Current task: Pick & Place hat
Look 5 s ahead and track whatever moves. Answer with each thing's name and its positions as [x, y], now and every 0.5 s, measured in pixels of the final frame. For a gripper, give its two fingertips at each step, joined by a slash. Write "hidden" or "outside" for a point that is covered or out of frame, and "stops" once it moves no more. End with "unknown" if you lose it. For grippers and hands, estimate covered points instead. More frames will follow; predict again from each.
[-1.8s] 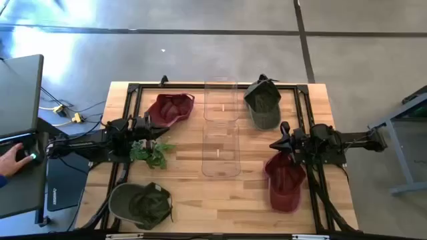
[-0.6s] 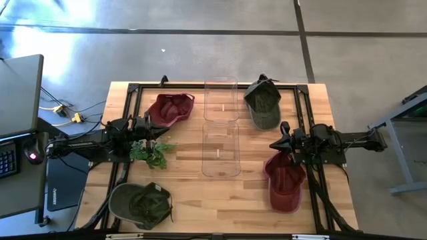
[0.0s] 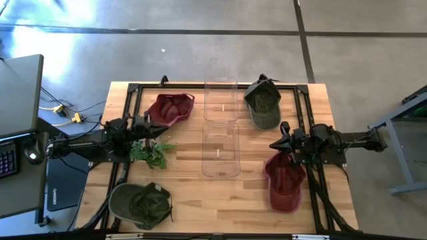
dark green cap: [141, 205] [141, 205] [141, 205] [141, 205] [141, 205] [141, 205] [160, 195] [180, 185] [181, 187] [182, 193] [180, 203]
small potted plant: [151, 153] [151, 153] [151, 153] [151, 153] [151, 153] [151, 153] [152, 154] [154, 154] [163, 155] [170, 157] [171, 160]
robot's left gripper: [170, 128]/[170, 128] [160, 109]/[160, 109] [191, 126]/[191, 126] [168, 203]/[169, 204] [165, 209]/[174, 214] [167, 213]/[169, 214] [183, 213]/[183, 214] [177, 178]/[177, 178] [187, 195]/[187, 195] [184, 205]/[184, 205] [181, 216]/[181, 216]

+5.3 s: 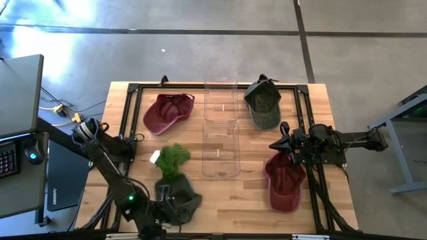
dark green cap: [177, 199] [175, 197] [171, 195] [171, 195] [171, 195] [167, 192] [167, 191] [167, 191] [167, 190] [172, 196] [195, 208]
small potted plant: [170, 159] [153, 155] stops
robot's left gripper: [178, 213]/[178, 214] [166, 201]/[170, 205] [154, 203]/[159, 207] [151, 219]/[155, 223] [183, 210]/[184, 210] [181, 205]/[182, 205] [169, 225]/[170, 234] [170, 215]/[170, 224] [168, 208]/[168, 216] [168, 218]/[168, 219] [189, 215]/[189, 215]

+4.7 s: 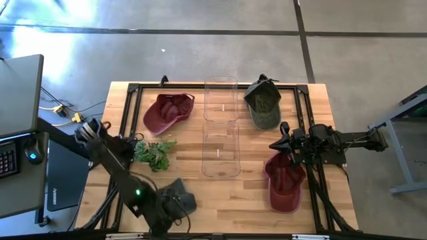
dark green cap: [175, 199] [208, 213] [225, 152] [220, 137] stops
robot's left gripper: [176, 219]/[175, 220] [197, 207]/[197, 207] [217, 157]/[217, 157] [218, 136]/[218, 137] [221, 134]/[220, 134] [226, 123]/[224, 127] [213, 108]/[213, 116] [206, 137]/[205, 138] [214, 116]/[213, 117] [211, 120]/[211, 121] [219, 143]/[219, 144]
robot's right gripper: [269, 147]/[269, 147] [269, 147]/[269, 147] [269, 147]/[269, 147] [269, 147]/[269, 147] [269, 147]/[269, 147] [269, 147]/[269, 147] [269, 147]/[269, 147] [269, 147]/[269, 147] [269, 147]/[269, 147] [269, 147]/[269, 147] [270, 135]/[270, 135]

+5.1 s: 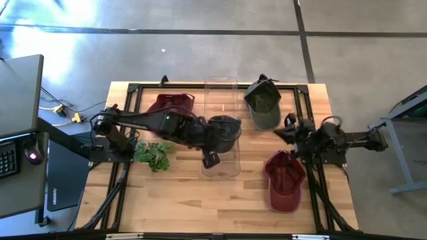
maroon cap: [285, 181] [285, 181] [285, 181] [284, 183] [284, 184] [283, 183] [282, 183] [281, 184] [285, 185] [288, 186] [276, 184]
robot's left gripper: [217, 144]/[217, 145] [203, 141]/[203, 141] [208, 151]/[208, 151] [202, 169]/[202, 169] [203, 164]/[203, 164] [207, 156]/[207, 156] [208, 152]/[208, 152] stops
robot's right gripper: [274, 130]/[274, 130] [277, 121]/[277, 121] [272, 144]/[272, 144] [279, 157]/[279, 157] [285, 181]/[285, 181] [281, 184]/[281, 184] [275, 176]/[275, 176] [261, 175]/[261, 175] [253, 179]/[255, 171] [259, 182]/[260, 177] [267, 183]/[267, 182]

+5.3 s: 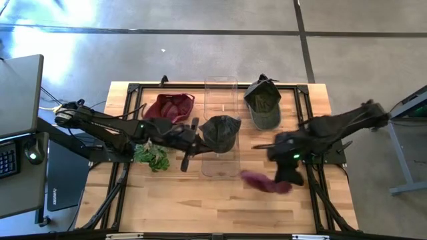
maroon cap: [267, 183] [277, 131] [266, 151] [262, 163] [262, 163] [266, 164] [275, 166] [264, 142] [248, 111] [234, 87] [225, 87]
robot's left gripper: [216, 150]/[216, 150] [219, 142]/[219, 142] [218, 143]/[218, 143] [217, 143]/[217, 144] [217, 144]/[217, 144] [217, 144]/[217, 144] [217, 144]/[217, 144] [217, 144]/[217, 144] [213, 126]/[213, 126] [206, 120]/[206, 120] [196, 110]/[196, 110]
robot's right gripper: [278, 183]/[278, 182] [273, 141]/[273, 141] [273, 178]/[273, 176] [278, 178]/[284, 173] [274, 172]/[280, 173] [273, 166]/[275, 166] [278, 164]/[278, 164] [282, 145]/[282, 144] [258, 97]/[258, 95] [234, 81]/[233, 80] [222, 73]/[221, 71]

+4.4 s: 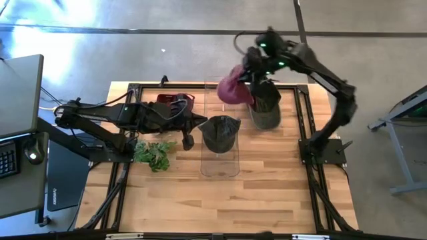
dark green cap: [220, 134] [220, 134] [220, 134] [220, 134] [220, 134] [220, 134] [220, 134] [220, 134] [220, 134] [220, 135] [222, 145]
maroon cap: [236, 87] [227, 87] [219, 86] stops
dark green cap: [264, 105] [264, 105] [264, 105] [264, 105] [264, 105] [264, 105] [264, 105] [264, 105] [263, 103] [258, 107] [252, 118]
robot's left gripper: [208, 119]/[208, 119] [196, 110]/[196, 110] [194, 105]/[194, 105] [195, 102]/[195, 102] [196, 102]/[196, 102] [197, 108]/[197, 108] [196, 113]/[196, 113] [197, 113]/[197, 113] [203, 113]/[203, 113] [204, 112]/[204, 112] [198, 102]/[198, 102]
robot's right gripper: [237, 82]/[237, 80] [225, 75]/[224, 74] [222, 77]/[222, 76] [222, 72]/[221, 70] [226, 65]/[227, 57] [256, 92]/[259, 87] [267, 124]/[270, 121] [252, 127]/[256, 120] [256, 122]/[259, 116] [269, 123]/[269, 123] [276, 122]/[276, 122]

